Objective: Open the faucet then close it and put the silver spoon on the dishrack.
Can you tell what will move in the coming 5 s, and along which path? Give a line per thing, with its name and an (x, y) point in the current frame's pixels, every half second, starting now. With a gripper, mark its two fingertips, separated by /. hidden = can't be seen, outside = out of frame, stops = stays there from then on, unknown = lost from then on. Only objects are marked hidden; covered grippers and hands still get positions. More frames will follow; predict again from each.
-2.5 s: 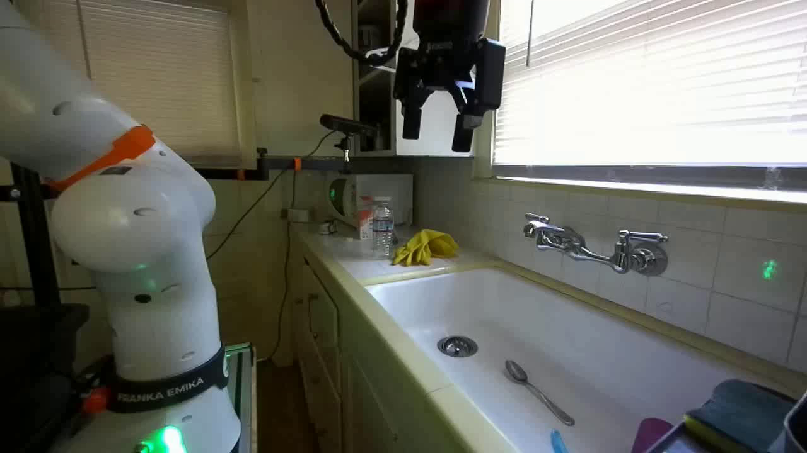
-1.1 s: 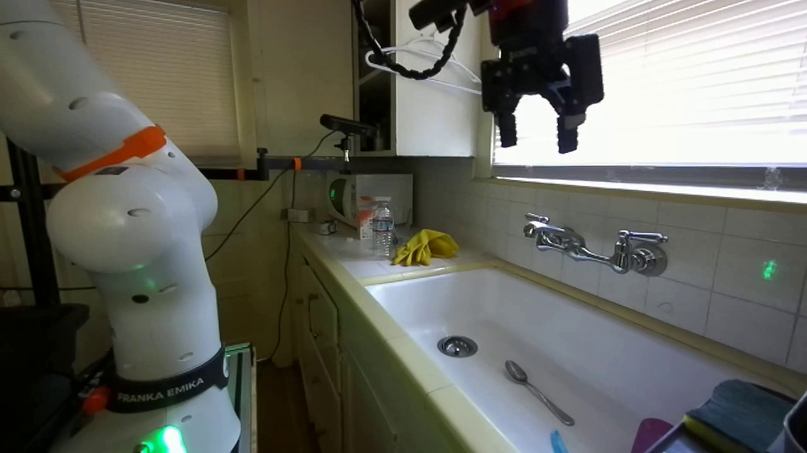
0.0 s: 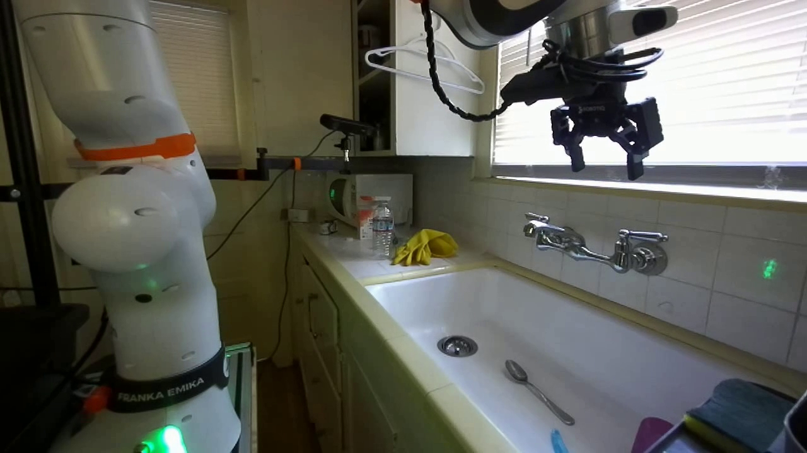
gripper: (635, 178)/(581, 172) (654, 184)/(600, 176) (672, 197)/(619, 188) (696, 215)/(640, 208) (717, 219)/(659, 212) (716, 228)/(659, 221) (723, 237)/(663, 233) (715, 248)/(653, 243) (709, 224)/(651, 220) (713, 215)/(656, 211) (722, 233)/(663, 227)

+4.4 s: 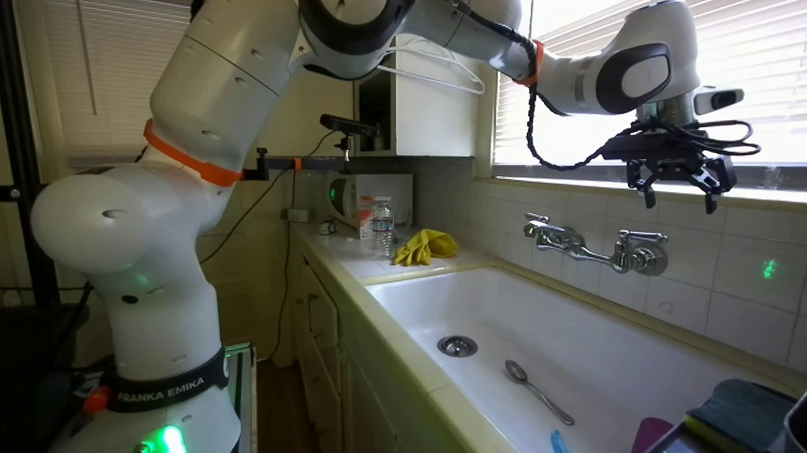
gripper: (711, 212)/(654, 208) (721, 230)/(663, 224) (724, 241)/(664, 235) (722, 241)/(662, 235) (718, 243)/(658, 236) (721, 242)/(660, 236) (737, 251)/(669, 246) (698, 248)/(637, 240) (684, 256)/(627, 245) (681, 255)/(626, 244) (690, 256)/(636, 245)

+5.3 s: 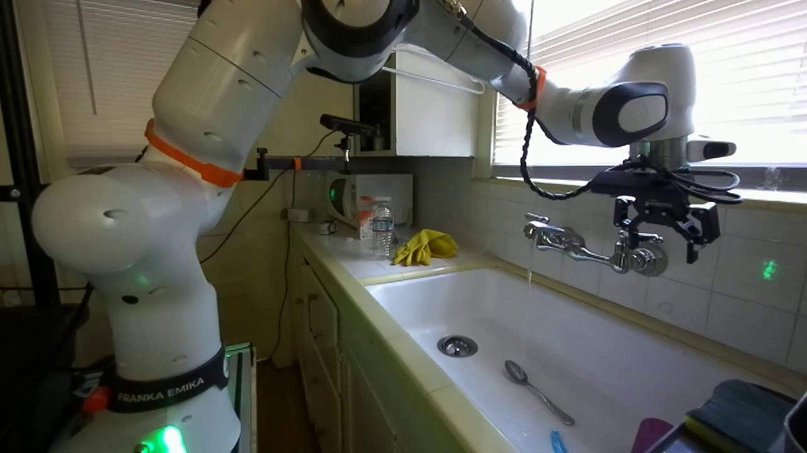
gripper: (692, 261)/(637, 250) (697, 266)/(643, 253) (700, 261)/(646, 249) (697, 234)/(638, 223) (673, 240)/(615, 226) (669, 254)/(618, 238) (616, 299)/(593, 275) (601, 313)/(578, 285) (599, 316)/(578, 288) (577, 339)/(574, 310) (565, 359)/(571, 330)

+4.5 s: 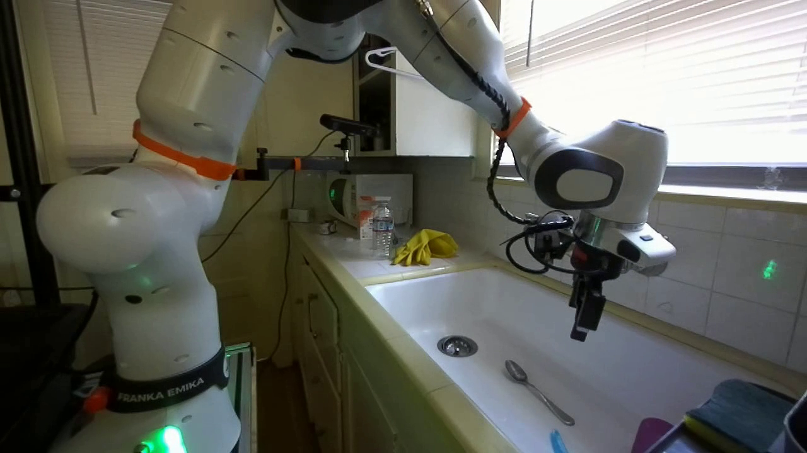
gripper: (577, 338)/(573, 309) (566, 358)/(572, 329) (550, 378)/(558, 349) (552, 377)/(560, 348) (539, 380)/(548, 352) (532, 390)/(542, 361) (534, 394)/(545, 366) (535, 400)/(544, 371) (535, 401)/(542, 378) (538, 395)/(540, 389) (540, 393)/(541, 390)

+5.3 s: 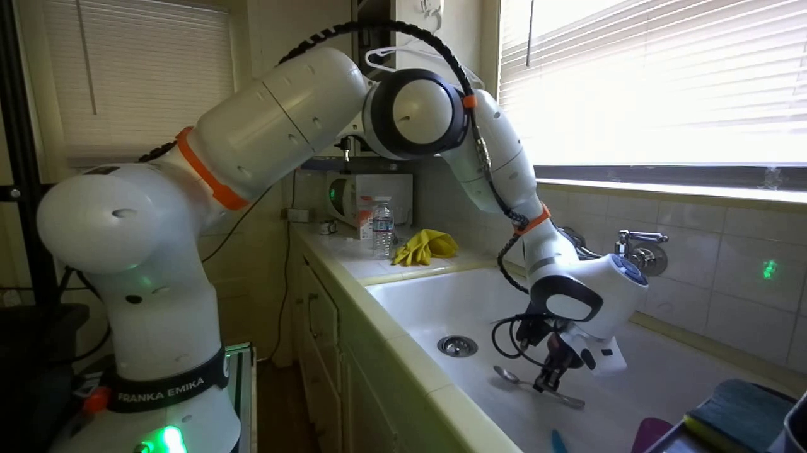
silver spoon: (536, 386) (545, 369) (565, 398) (565, 398) (565, 398) (565, 398) (565, 398) (566, 397) (566, 391) (569, 391) (572, 374)
gripper: (537, 390)/(538, 387) (545, 371)/(546, 368) (563, 364)/(563, 361) (565, 367)/(564, 360) (567, 387)/(563, 362) (559, 412)/(553, 379) (566, 409)/(560, 383) (569, 403)/(567, 396) (569, 398)/(568, 396) (571, 398)/(570, 396) (577, 381)/(576, 379)

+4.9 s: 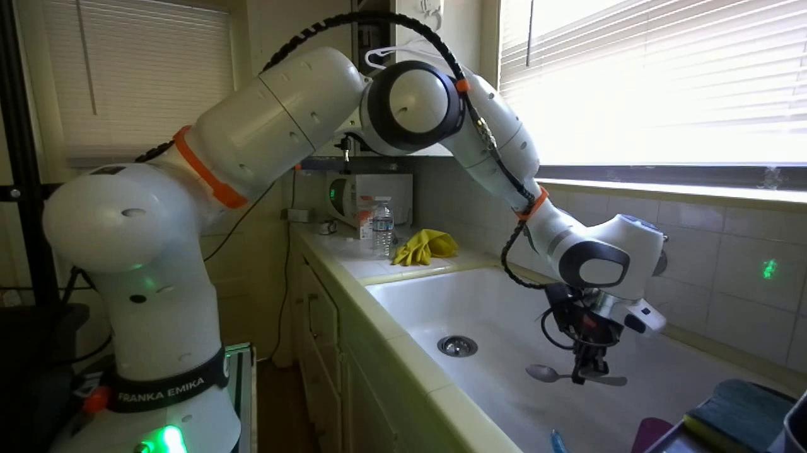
silver spoon: (574, 376) (563, 361) (556, 359) (565, 351) (593, 328) (615, 307) (623, 278) (636, 262) (652, 256) (687, 245) (743, 239)
gripper: (577, 383)/(576, 381) (565, 367)/(565, 365) (555, 366)/(555, 365) (562, 362)/(562, 360) (587, 338)/(588, 338) (612, 319)/(613, 318) (618, 292)/(620, 292) (634, 276)/(636, 276) (634, 275)/(637, 275) (684, 263)/(687, 263) (759, 240)/(761, 240)

